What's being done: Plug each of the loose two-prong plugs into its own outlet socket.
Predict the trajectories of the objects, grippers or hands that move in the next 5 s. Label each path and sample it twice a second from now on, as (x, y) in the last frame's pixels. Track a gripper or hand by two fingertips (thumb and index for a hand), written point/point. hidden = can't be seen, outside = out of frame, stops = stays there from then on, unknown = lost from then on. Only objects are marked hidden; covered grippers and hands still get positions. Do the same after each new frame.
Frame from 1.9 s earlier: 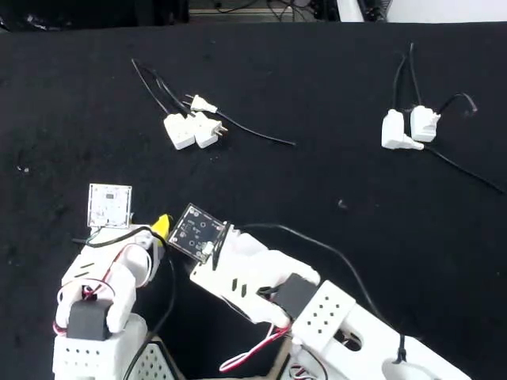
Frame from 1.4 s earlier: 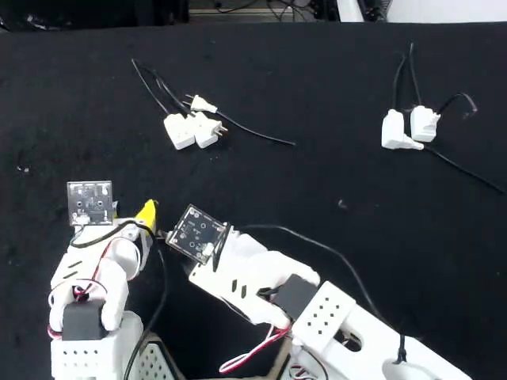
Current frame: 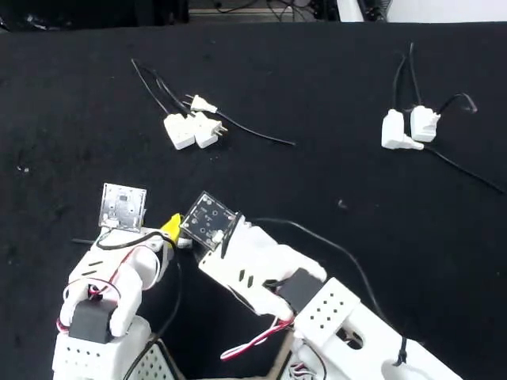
white outlet socket with black cord: (162, 241) (163, 241) (164, 241) hidden hidden hidden hidden hidden (187, 235) stops
white two-prong plug with black cord: (185, 241) (186, 241) (187, 241) (187, 241) (188, 241) (188, 241) hidden hidden (205, 229) stops
left gripper: (179, 215)/(143, 214) (181, 217)/(146, 217) (182, 219)/(148, 219) (183, 222)/(150, 222) (184, 226)/(152, 224) (184, 226)/(153, 225) (183, 226)/(152, 225) (173, 222)/(139, 222) (167, 221)/(131, 221) (163, 221)/(128, 222) (158, 218)/(122, 220)
right gripper: (192, 234)/(185, 248) (193, 234)/(187, 248) (194, 234)/(188, 248) (194, 234)/(188, 248) (194, 234)/(188, 248) (194, 234)/(188, 248) (194, 233)/(188, 246) (202, 228)/(194, 241) (213, 217)/(203, 233) (215, 215)/(203, 232) (214, 220)/(202, 236)

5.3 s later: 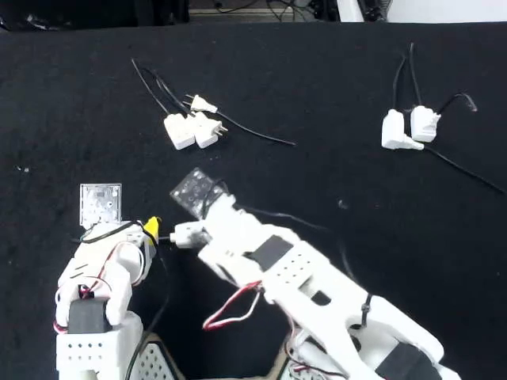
white outlet socket with black cord: (187, 235) (186, 224) (188, 227) (189, 229) (189, 230) (191, 231) (195, 234) stops
white two-prong plug with black cord: (205, 229) (204, 217) (206, 219) (207, 220) (207, 220) (207, 220) (206, 219) (206, 217) (207, 216) hidden hidden
left gripper: (157, 218)/(120, 219) (157, 218)/(120, 219) (151, 216)/(116, 219) (157, 218)/(125, 220) (166, 220)/(139, 221) (173, 225)/(150, 224) (179, 233)/(158, 230) (173, 240)/(151, 238) (160, 248)/(134, 248) (157, 250)/(131, 250) (157, 250)/(131, 250)
right gripper: (212, 222)/(200, 238) (212, 209)/(202, 225) (216, 212)/(206, 227) (218, 214)/(208, 228) (218, 214)/(209, 229) (219, 214)/(209, 228) (220, 213)/(210, 228) (219, 208)/(208, 223) (217, 200)/(204, 215) (215, 202)/(202, 217) (213, 207)/(200, 222)

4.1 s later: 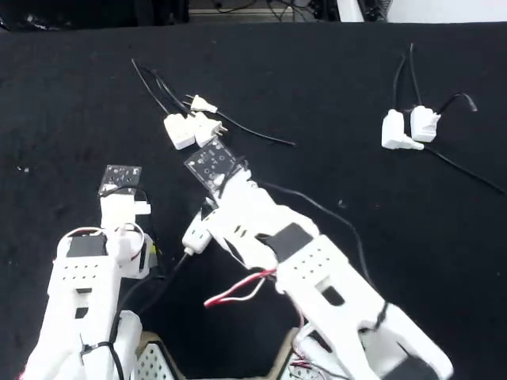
right gripper: (216, 198)/(204, 214) (214, 203)/(202, 218) (212, 208)/(200, 223) (211, 211)/(198, 226) (213, 208)/(201, 223) (214, 207)/(201, 222) (214, 207)/(201, 222) (212, 208)/(200, 223) (210, 210)/(197, 225) stops

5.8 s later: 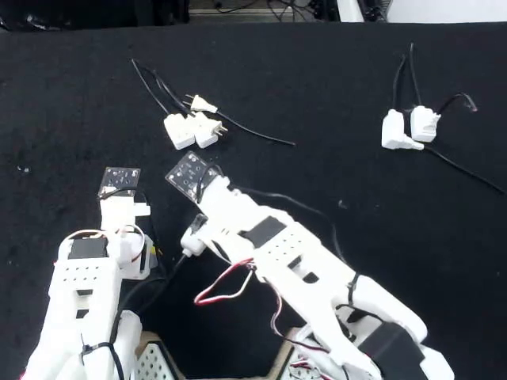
white outlet socket with black cord: (196, 239) (197, 238) hidden hidden hidden hidden (195, 235) (203, 219) (268, 178) (332, 137) (356, 118)
left gripper: (158, 251)/(131, 251) (158, 251)/(131, 251) (132, 241)/(108, 245) (89, 236)/(68, 247) (69, 235)/(51, 250) (55, 236)/(38, 252) (55, 236)/(38, 252) (56, 235)/(38, 251) (57, 233)/(40, 249) (59, 231)/(41, 246) (60, 230)/(41, 246)
right gripper: (208, 211)/(195, 227) (212, 194)/(197, 211) (194, 223)/(200, 251) (187, 227)/(205, 252) (185, 229)/(205, 250) (185, 231)/(206, 247) (186, 227)/(203, 243) (205, 207)/(207, 230) (274, 170)/(266, 183) (343, 132)/(324, 136) (369, 116)/(345, 116)

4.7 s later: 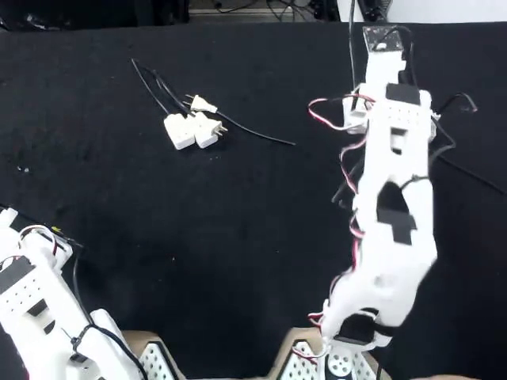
white outlet socket with black cord: (358, 120) (355, 117) (354, 116) (361, 124) (368, 132) hidden hidden hidden hidden hidden (372, 132)
white socket with angled plug inserted: hidden hidden (398, 132) (405, 133) (412, 134) stops
right gripper: (371, 117)/(347, 117) (368, 115)/(344, 115) (369, 114)/(343, 113) (382, 116)/(350, 115) (395, 119)/(356, 118) (393, 99)/(351, 99) (380, 64)/(338, 65) (364, 42)/(324, 45) (339, 45)/(305, 50) (305, 72)/(277, 78) (271, 99)/(250, 107)
hand on the right: outside outside (441, 378)/(434, 366) (434, 378)/(424, 350) (427, 377)/(414, 334) outside outside outside outside outside outside

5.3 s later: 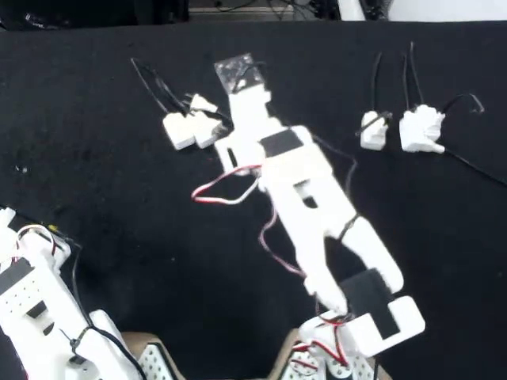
white outlet socket with black cord: (179, 131) (179, 131) (179, 131) (179, 131) (179, 131) (179, 131) (179, 131) (171, 138) (166, 143) (166, 145) (166, 147)
white two-prong plug with black cord: (211, 124) (211, 124) (211, 124) (211, 124) (211, 124) (211, 124) (211, 124) (217, 124) (221, 123) stops
left gripper: (56, 227)/(39, 244) (59, 226)/(41, 241) (84, 165)/(54, 176) (111, 139)/(79, 147) (150, 122)/(121, 133) (174, 112)/(146, 126) (179, 107)/(152, 123) (178, 115)/(154, 126) (176, 125)/(153, 133) (175, 133)/(154, 140) (174, 140)/(154, 148)
right gripper: (253, 127)/(236, 134) (252, 148)/(236, 154) (249, 148)/(233, 154) (256, 147)/(241, 151) (261, 144)/(246, 148) stops

